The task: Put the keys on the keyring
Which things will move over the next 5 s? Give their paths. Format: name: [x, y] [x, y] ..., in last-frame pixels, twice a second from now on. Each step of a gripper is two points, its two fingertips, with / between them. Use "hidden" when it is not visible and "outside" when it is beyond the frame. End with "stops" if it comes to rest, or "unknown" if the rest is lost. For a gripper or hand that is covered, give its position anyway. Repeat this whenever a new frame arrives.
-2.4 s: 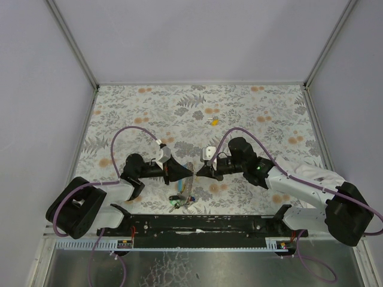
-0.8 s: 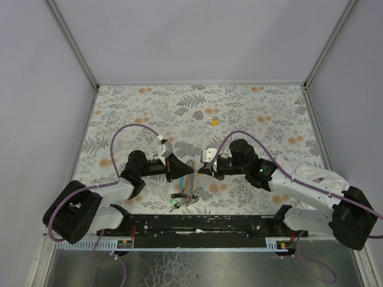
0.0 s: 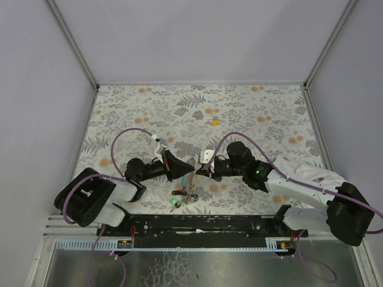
robot's left gripper: [194, 167]/[195, 167] [195, 166]/[195, 167] [196, 167]/[196, 167] [195, 164]/[196, 167] [193, 161]/[195, 167] [195, 162]/[196, 167] [198, 165]/[198, 166] [197, 165]/[197, 165] [192, 163]/[192, 163] [187, 157]/[190, 159] [186, 155]/[189, 160]

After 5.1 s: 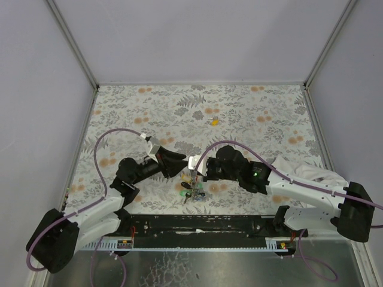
robot's left gripper: [187, 156]/[190, 161] [191, 163]/[194, 166] [193, 163]/[195, 165] [194, 165]/[196, 167] [194, 167]/[194, 167] [192, 167]/[192, 167] [189, 165]/[189, 165] [187, 158]/[189, 160] [189, 162]/[192, 165] [193, 169]/[195, 172] [196, 171]/[196, 171]

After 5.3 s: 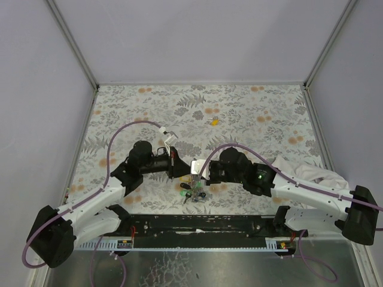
key with yellow tag: [190, 179] [186, 178] [181, 178] [181, 178] [183, 178] [183, 178] [182, 178] [183, 179] stops
robot's left gripper: [194, 170]/[194, 170] [193, 166]/[193, 166] [191, 159]/[191, 159] [187, 157]/[190, 160] [191, 167]/[193, 170] [193, 168]/[195, 171] [195, 170]/[195, 171] [195, 169]/[195, 169] [194, 170]/[194, 171] [193, 169]/[193, 169] [192, 164]/[194, 167]

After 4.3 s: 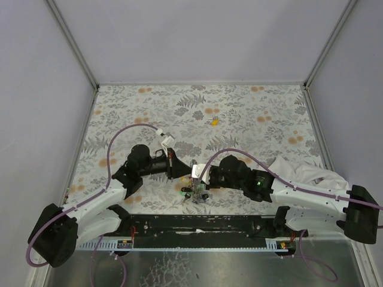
robot's left gripper: [194, 169]/[194, 169] [191, 165]/[193, 167] [195, 166]/[197, 170] [198, 167]/[199, 172] [199, 169]/[199, 175] [200, 171]/[200, 178] [200, 171]/[200, 176] [201, 173]/[201, 175] [200, 171]/[200, 171] [197, 170]/[197, 170] [197, 166]/[197, 166]

